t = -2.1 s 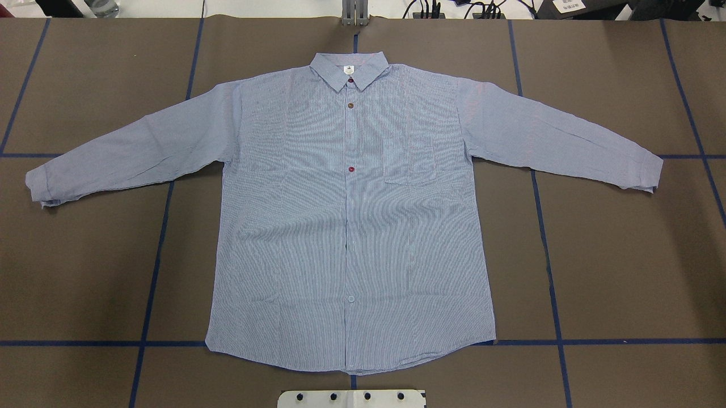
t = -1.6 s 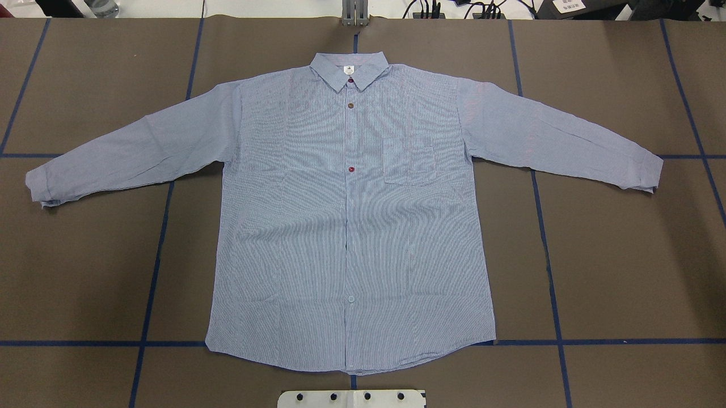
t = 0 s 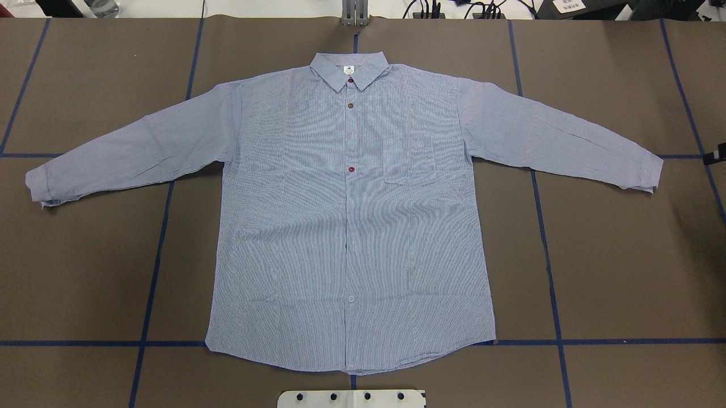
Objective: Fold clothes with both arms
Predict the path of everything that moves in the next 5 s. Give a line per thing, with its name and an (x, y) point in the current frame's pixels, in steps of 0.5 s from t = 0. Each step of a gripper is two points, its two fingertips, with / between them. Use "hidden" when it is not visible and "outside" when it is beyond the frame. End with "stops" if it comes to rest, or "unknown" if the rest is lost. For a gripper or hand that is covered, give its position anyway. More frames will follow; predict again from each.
robot's right gripper: (705, 161)/outside (663, 167)/(694, 179) (651, 182)/(679, 192) (640, 188)/(665, 197) (648, 186)/(670, 194) (648, 187)/(668, 194) (647, 189)/(665, 195) stops

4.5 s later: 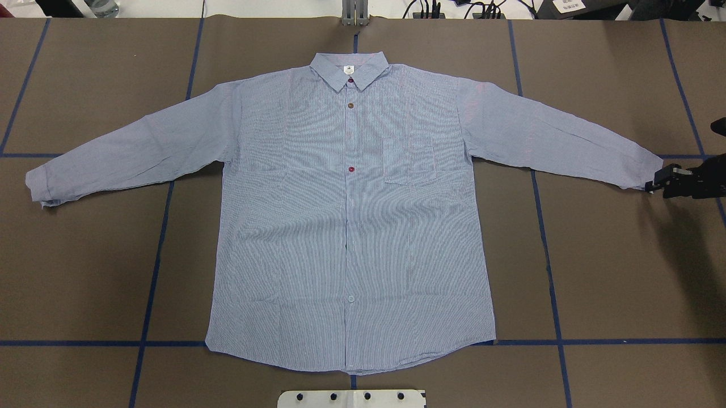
robot's right gripper: (647, 187)/(664, 193) (650, 188)/(662, 193) (659, 187)/(659, 187) (663, 183)/(663, 183) (664, 180)/(664, 180) (656, 176)/(669, 181) (645, 183)/(659, 187) (650, 185)/(653, 186) (659, 179)/(660, 179) (651, 146)/(651, 147) (546, 96)/(547, 96)

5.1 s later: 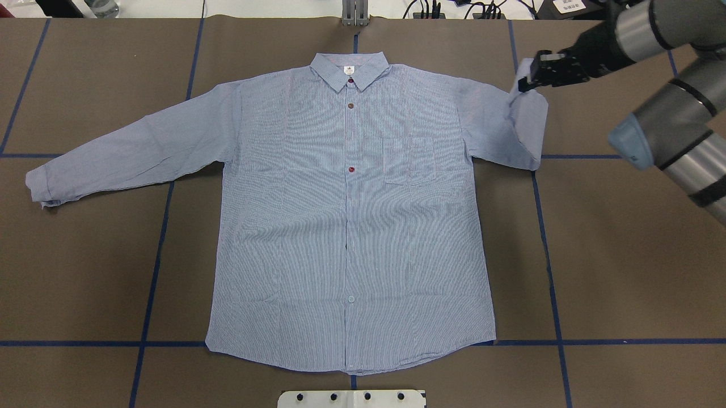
light blue striped shirt: (337, 206) (328, 208) (324, 209) stops
robot's right gripper: (519, 88)/(519, 88) (401, 78)/(401, 78) (353, 72)/(354, 72) (328, 74)/(328, 74) (320, 104)/(321, 103) (303, 125)/(303, 125) (294, 133)/(294, 133) (286, 141)/(287, 141) (270, 150)/(294, 141) (258, 145)/(298, 132) (302, 143)/(344, 131)

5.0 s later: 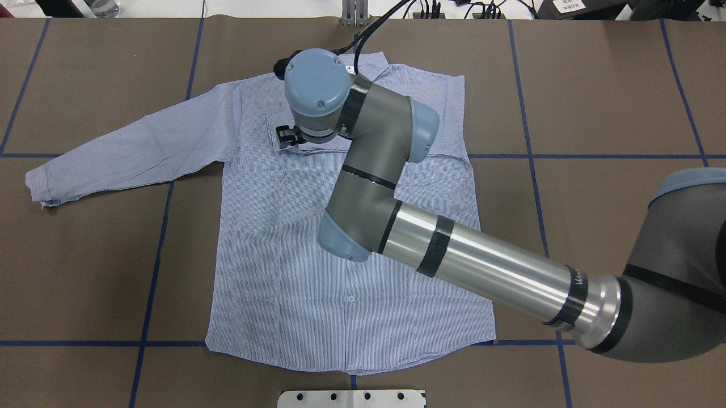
robot's left gripper: outside outside outside/(10, 166) outside/(29, 171) (5, 179)/(37, 171) (13, 182)/(42, 175) (22, 187)/(45, 181) (22, 188)/(44, 182) (22, 189)/(40, 184) (26, 188)/(37, 185) (30, 186)/(35, 185)
robot's right gripper: (296, 143)/(338, 131) (385, 147)/(431, 138) (480, 149)/(532, 136) (539, 138)/(591, 126) (543, 138)/(595, 126) (543, 138)/(594, 126) (536, 137)/(586, 124) (532, 138)/(581, 125) (528, 141)/(577, 129) stops

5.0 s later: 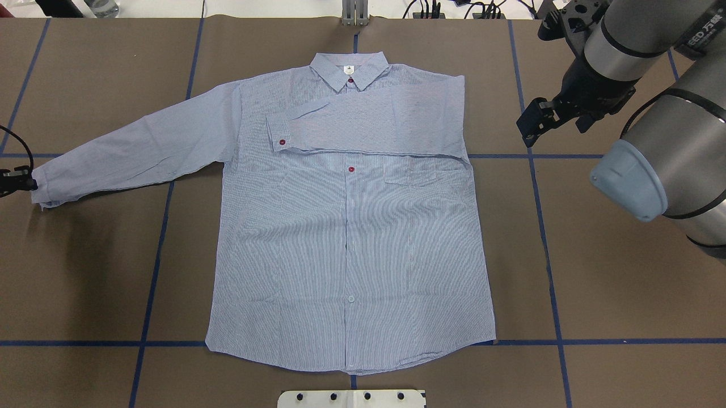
light blue striped shirt: (321, 211) (322, 211) (323, 211) (328, 211) (335, 211) (343, 213) (346, 213) stops
robot's left gripper: (29, 186)/(35, 185) (34, 184)/(35, 184) (44, 176)/(45, 176) (70, 146)/(70, 146) (143, 96)/(144, 95) (217, 53)/(217, 53) (279, 22)/(279, 21) (321, 31)/(321, 31) (347, 72)/(347, 72) (390, 121)/(390, 121) (421, 141)/(422, 141)
robot's right gripper: (528, 143)/(577, 130) (528, 143)/(577, 130) (530, 143)/(579, 130) (543, 145)/(592, 133) (571, 142)/(620, 131) (588, 139)/(637, 128) stops

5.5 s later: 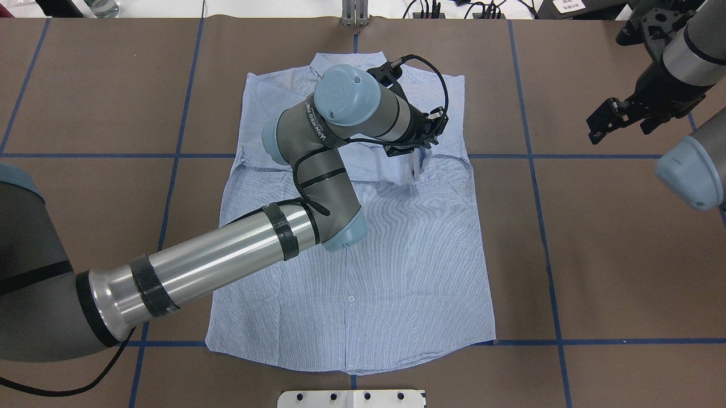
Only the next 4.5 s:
light blue striped shirt: (351, 216) (351, 216) (351, 216) (351, 216) (351, 216) (351, 216) (351, 216) (344, 212) (334, 203) (334, 203)
robot's left gripper: (431, 143)/(435, 140) (423, 144)/(448, 130) (363, 125)/(398, 103) (302, 96)/(336, 75) (255, 73)/(290, 56) (235, 74)/(267, 61) (240, 89)/(268, 80) (245, 77)/(246, 77) (220, 70)/(221, 70) (208, 65)/(233, 59)
robot's right gripper: (593, 140)/(641, 131) (595, 137)/(644, 128) (594, 137)/(642, 128) (587, 130)/(634, 121) stops

